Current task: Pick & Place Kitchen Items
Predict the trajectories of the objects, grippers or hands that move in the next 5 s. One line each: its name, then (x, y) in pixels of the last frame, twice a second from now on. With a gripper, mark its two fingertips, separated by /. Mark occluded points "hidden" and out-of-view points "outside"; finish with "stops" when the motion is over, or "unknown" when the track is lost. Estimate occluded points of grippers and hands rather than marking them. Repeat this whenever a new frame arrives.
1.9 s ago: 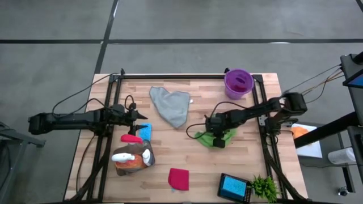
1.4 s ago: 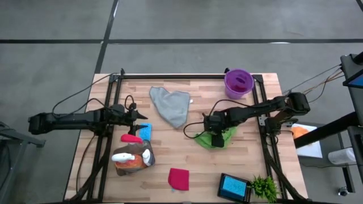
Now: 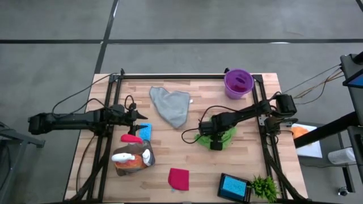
green cloth: (216, 134) (203, 132) (202, 127) (216, 102) (236, 82) (239, 79) (237, 81) (236, 82) (235, 83) (234, 83) (233, 86)
purple bucket: (239, 84) (239, 84) (239, 84) (239, 84) (239, 84) (239, 84) (238, 85) (238, 85) (237, 86) (235, 88) (234, 92)
robot's right gripper: (214, 137)/(214, 136) (203, 133)/(203, 132) (206, 124)/(205, 124) (221, 96)/(221, 96) (241, 77)/(241, 77) (248, 73)/(248, 73) (235, 80)/(236, 80) (238, 81)/(239, 80) (233, 87)/(233, 87) (231, 86)/(237, 82) (235, 85)/(241, 81)

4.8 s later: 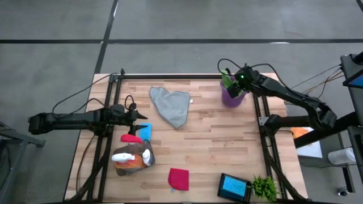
green cloth: (233, 84) (233, 89) (231, 91) (228, 93) (225, 95) (222, 97) (220, 97) (218, 96) (218, 97) (217, 99) (215, 100)
purple bucket: (234, 91) (234, 94) (232, 96) (230, 96) (227, 98) (224, 100) (221, 101) (220, 101) (220, 102) (219, 105) (218, 106)
robot's right gripper: (233, 85)/(240, 80) (232, 92)/(236, 89) (227, 95)/(231, 91) (225, 95)/(229, 92) (222, 96)/(227, 92) (220, 97)/(224, 93) (217, 98)/(221, 94) (217, 97)/(221, 93) (217, 97)/(221, 93) (214, 102)/(221, 93) (215, 99)/(224, 90)

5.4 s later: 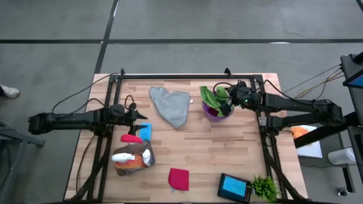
green cloth: (215, 100) (214, 100) (214, 100) (222, 91) (220, 101) (218, 103) (215, 106) (218, 109) (218, 108) (220, 121) (218, 130)
robot's right gripper: (216, 99)/(224, 89) (215, 98)/(223, 89) (213, 97)/(221, 88) (221, 86)/(229, 76) (217, 97)/(225, 87) (217, 91)/(225, 80) (214, 94)/(223, 83) (219, 89)/(226, 77) (215, 99)/(222, 87) (205, 112)/(208, 98) (205, 113)/(207, 98)

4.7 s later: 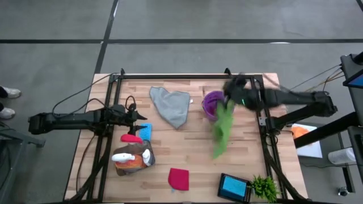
green cloth: (223, 128) (215, 132) (210, 137) (209, 143) (209, 150) (209, 151) (209, 151) (209, 151) (206, 150) stops
robot's right gripper: (213, 93)/(222, 81) (204, 108)/(208, 94) (194, 120)/(196, 105) (198, 152)/(188, 139) (185, 137)/(181, 122) (192, 154)/(183, 141) (195, 158)/(185, 146) (193, 156)/(184, 143) (178, 150)/(173, 136) (172, 144)/(169, 133) (172, 139)/(172, 139)

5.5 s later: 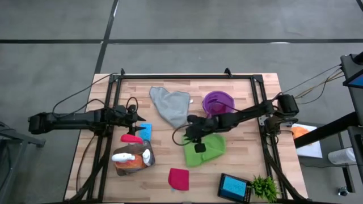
green cloth: (203, 148) (202, 148) (202, 148) (196, 152) (190, 155) (206, 124) (217, 103) stops
robot's right gripper: (184, 140)/(184, 138) (198, 160)/(194, 146) (200, 162)/(196, 148) (200, 158)/(200, 156) (194, 153)/(194, 153) (212, 123)/(212, 123) (230, 94)/(230, 94) (220, 98)/(220, 98) (221, 106)/(221, 106) (218, 108)/(223, 102) (213, 107)/(219, 96)

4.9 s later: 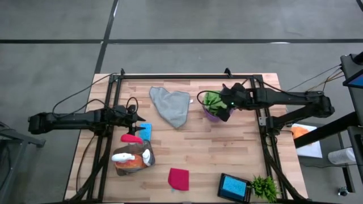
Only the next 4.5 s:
robot's right gripper: (217, 107)/(224, 96) (188, 124)/(191, 111) (176, 123)/(178, 112) (176, 125)/(178, 113) (175, 126)/(177, 115) (175, 126)/(177, 115) (175, 126)/(177, 114) (175, 126)/(177, 115) (176, 123)/(176, 119) (174, 119)/(174, 119)

